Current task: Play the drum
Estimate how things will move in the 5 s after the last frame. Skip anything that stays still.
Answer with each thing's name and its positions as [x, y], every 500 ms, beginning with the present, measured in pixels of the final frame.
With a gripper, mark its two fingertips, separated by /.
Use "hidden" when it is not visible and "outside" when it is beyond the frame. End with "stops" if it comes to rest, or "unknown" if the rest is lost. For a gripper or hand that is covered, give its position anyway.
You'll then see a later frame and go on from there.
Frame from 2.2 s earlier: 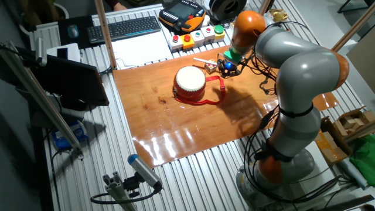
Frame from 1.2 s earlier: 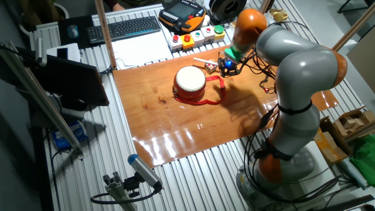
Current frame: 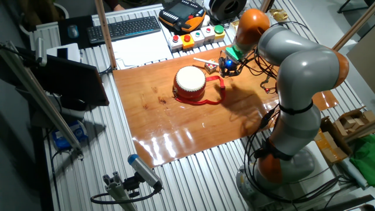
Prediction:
gripper: [221, 76]/[221, 76] [222, 74]/[222, 74] [220, 70]/[220, 70] [217, 66]/[217, 66] [217, 65]/[217, 65] [219, 65]/[220, 66] [220, 64]/[221, 66] stops

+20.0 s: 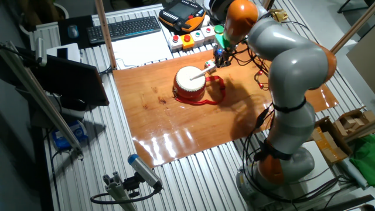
white drumstick: [204, 71] [203, 72] [204, 72] [204, 71] [204, 71] [204, 72] [204, 72] [210, 74] [215, 76] [217, 77] [217, 78]
gripper: [215, 64]/[217, 66] [215, 65]/[216, 67] [215, 65]/[216, 67] [216, 64]/[217, 66] [214, 65]/[215, 67] [215, 64]/[216, 66] [215, 64]/[216, 66] [217, 65]/[219, 67] [222, 66]/[224, 67] stops

